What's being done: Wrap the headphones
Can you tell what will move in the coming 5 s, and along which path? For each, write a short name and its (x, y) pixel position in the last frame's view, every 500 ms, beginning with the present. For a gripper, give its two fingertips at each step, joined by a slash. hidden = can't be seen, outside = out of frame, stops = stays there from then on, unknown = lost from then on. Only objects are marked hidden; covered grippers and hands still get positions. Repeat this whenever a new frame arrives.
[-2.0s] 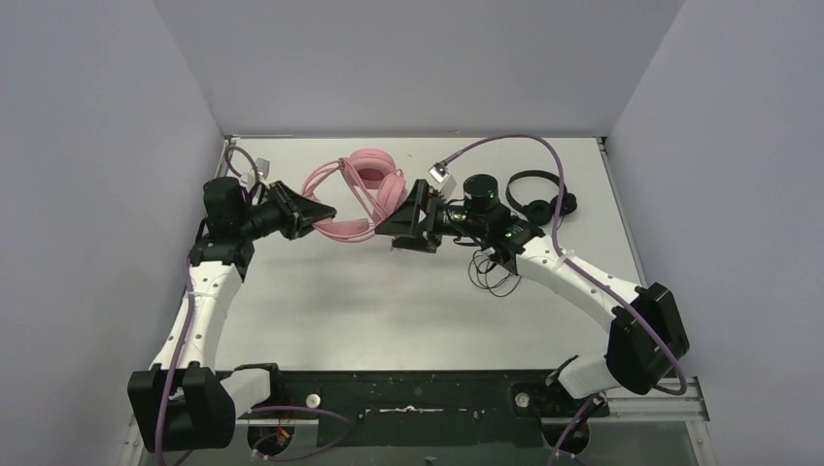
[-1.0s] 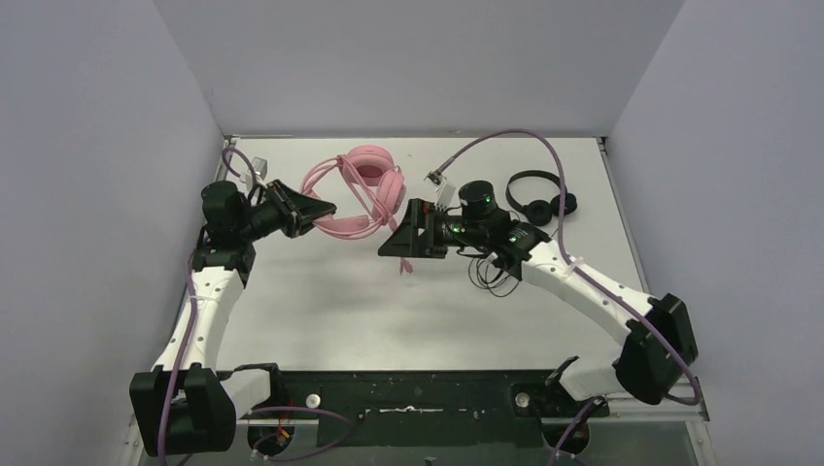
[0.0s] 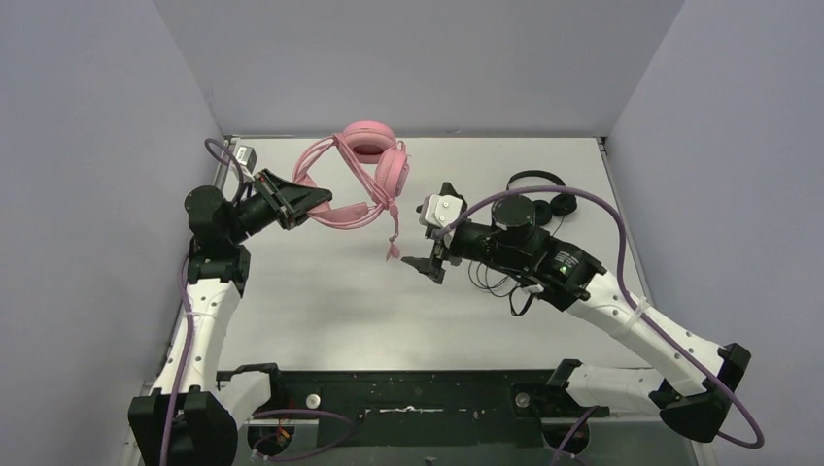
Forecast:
pink headphones: (354, 174) (354, 174) (350, 167) (352, 159) (356, 154) (360, 153) (356, 159) (352, 183) (358, 204) (365, 208) (380, 216)
robot's left gripper: (330, 194)/(330, 191) (330, 194)/(329, 191) (327, 186)/(327, 183) (325, 175)/(325, 173) (333, 177)/(333, 175) (341, 178)/(341, 176) (345, 190)/(346, 188) (337, 235)/(344, 224) (287, 255)/(311, 240) stops
robot's right gripper: (403, 256)/(417, 207) (378, 239)/(384, 186) (404, 201)/(438, 175) (384, 233)/(400, 230) (369, 206)/(379, 207) (368, 182)/(377, 191) (368, 183)/(375, 189) (362, 195)/(369, 200) (363, 206)/(369, 213) (386, 216)/(392, 224) (389, 219)/(396, 224)

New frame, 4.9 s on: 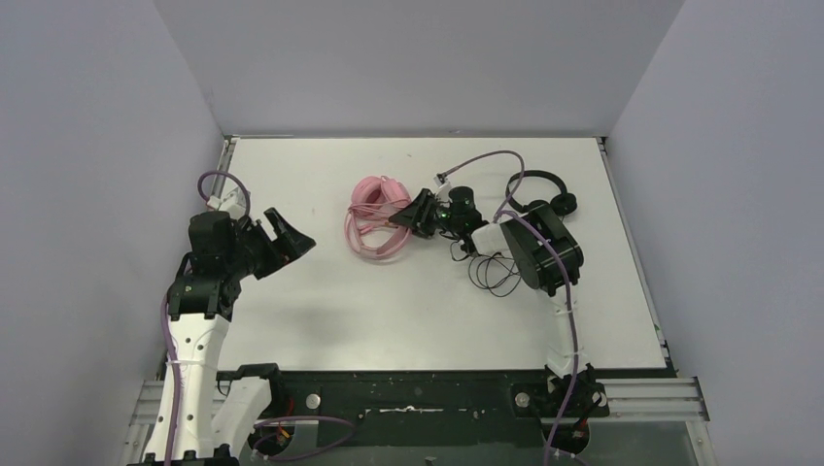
black headphones: (539, 198) (539, 198) (539, 198) (539, 198) (539, 193) (539, 191) (530, 190) (496, 200) (432, 229) (422, 235) (422, 231)
robot's left gripper: (288, 255)/(313, 241) (288, 254)/(314, 240) (287, 254)/(315, 241) (339, 204)/(371, 207) (347, 208)/(378, 221) (352, 211)/(381, 224) (354, 212)/(383, 222) (367, 211)/(390, 219) (368, 217)/(395, 226) (378, 229)/(398, 235) (389, 235)/(392, 236)
robot's right gripper: (391, 221)/(397, 225) (391, 221)/(403, 226) (402, 229)/(428, 235) (535, 191)/(573, 203) (551, 210)/(580, 230) (553, 182)/(571, 205) (553, 188)/(556, 195) (514, 163)/(521, 165) (436, 208)/(443, 205) (431, 213)/(436, 209) (438, 207)/(442, 204)

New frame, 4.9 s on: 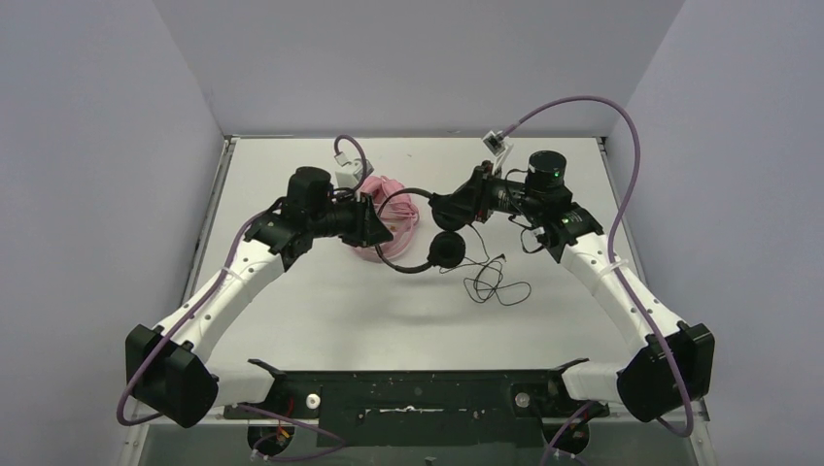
black headphones: (424, 230) (410, 233) (377, 213) (356, 191) (348, 179) (329, 151) (295, 128) (331, 186) (374, 255) (419, 328) (422, 316)
robot's left gripper: (387, 234)/(392, 235) (387, 236)/(390, 237) (346, 218)/(349, 218) (321, 196)/(324, 196) (316, 201)/(319, 200) (298, 172)/(300, 171) (265, 143)/(268, 142) (318, 185)/(320, 185) (369, 238)/(370, 239) (409, 297)/(411, 299) (384, 288)/(386, 290)
robot's right gripper: (437, 207)/(441, 203) (450, 208)/(464, 202) (476, 238)/(505, 229) (422, 271)/(437, 247) (368, 268)/(380, 245) (380, 250)/(381, 249) (451, 249)/(453, 248) (506, 215)/(509, 215) (476, 216)/(479, 216) (460, 190)/(462, 190) (478, 156)/(480, 156)

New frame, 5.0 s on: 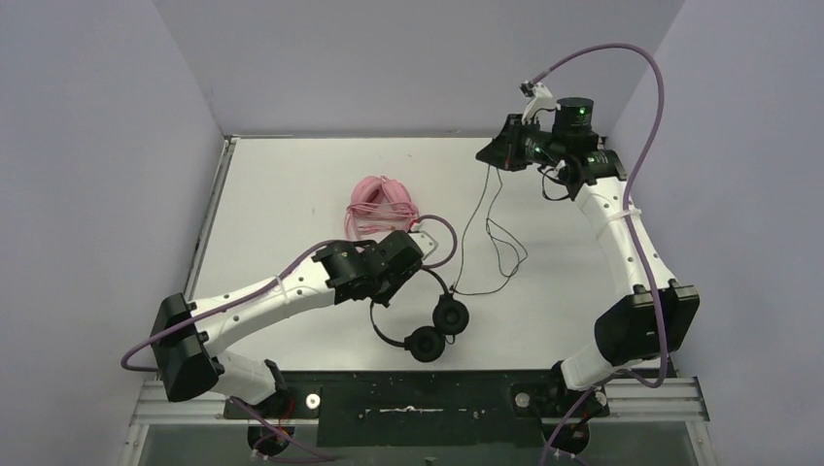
black headphones: (422, 315) (418, 296) (421, 249) (424, 200) (412, 160) (413, 154) (406, 159) (386, 155) stops
robot's left gripper: (383, 287)/(385, 289) (374, 280)/(376, 282) (374, 248)/(377, 249) (381, 204)/(384, 204) (369, 170)/(372, 169) (371, 165)/(374, 165) (376, 170)/(379, 169) (340, 167)/(343, 166) stops
robot's right gripper: (478, 156)/(480, 156) (464, 145)/(466, 145) (446, 163)/(448, 162) (399, 202)/(401, 202) (411, 238)/(413, 237) (421, 251)/(424, 250) (435, 243)/(438, 242) (405, 251)/(406, 250) (368, 236)/(369, 235) (335, 243)/(336, 241) (371, 258)/(374, 256)

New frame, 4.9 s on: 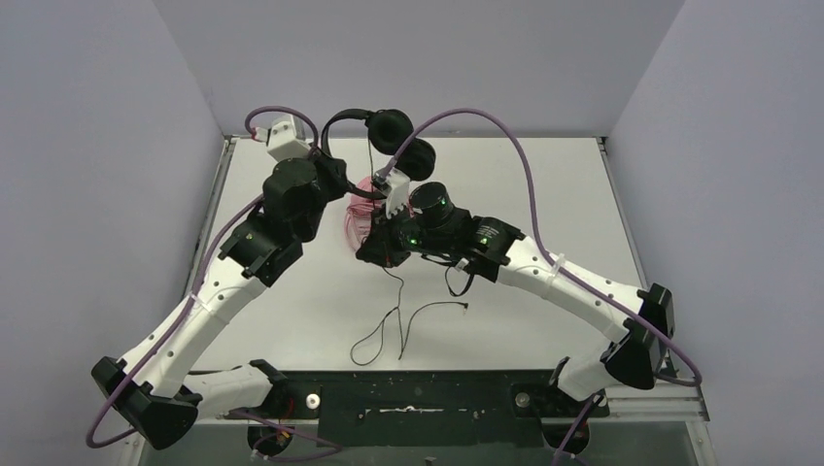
black headphones: (381, 153) (376, 159) (383, 173) (387, 198) (385, 215) (382, 223) (377, 242) (380, 289) (380, 293) (386, 281) (397, 258)
robot's left gripper: (339, 161)/(342, 160) (335, 169)/(337, 167) (344, 176)/(347, 175) (367, 201)/(369, 201) (367, 211)/(369, 212) (372, 220)/(374, 221) (377, 227)/(378, 228) (364, 250)/(366, 253) (351, 248)/(353, 251) (345, 241)/(347, 244) (351, 240)/(353, 242)
robot's right gripper: (358, 254)/(360, 252) (406, 252)/(409, 250) (439, 225)/(443, 223) (409, 226)/(414, 221) (398, 254)/(417, 231) (395, 268)/(416, 240) (404, 259)/(412, 247) (446, 218)/(448, 217) (466, 207)/(468, 206) (457, 203)/(459, 202) (443, 190)/(444, 190)

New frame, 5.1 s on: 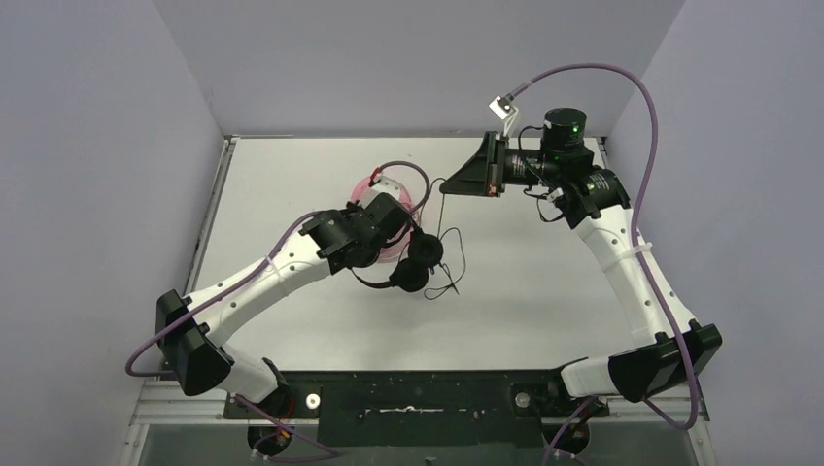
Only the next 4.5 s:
black headphones: (400, 251) (402, 237) (404, 194) (402, 183) (393, 176) (392, 177) (395, 181) (387, 178) stops
robot's left gripper: (349, 237)/(352, 239) (351, 235)/(354, 235) (358, 201)/(361, 201) (354, 189)/(357, 189) (345, 181)/(349, 181) (344, 182)/(347, 182) (347, 187)/(350, 187) (336, 184)/(340, 184) stops
robot's right gripper: (441, 188)/(442, 188) (427, 190)/(428, 190) (405, 224)/(406, 224) (415, 252)/(416, 251) (410, 245)/(412, 244) (395, 246)/(397, 244) (414, 251)/(417, 249) (413, 280)/(436, 260) (413, 279)/(432, 258) (437, 250)/(454, 241)

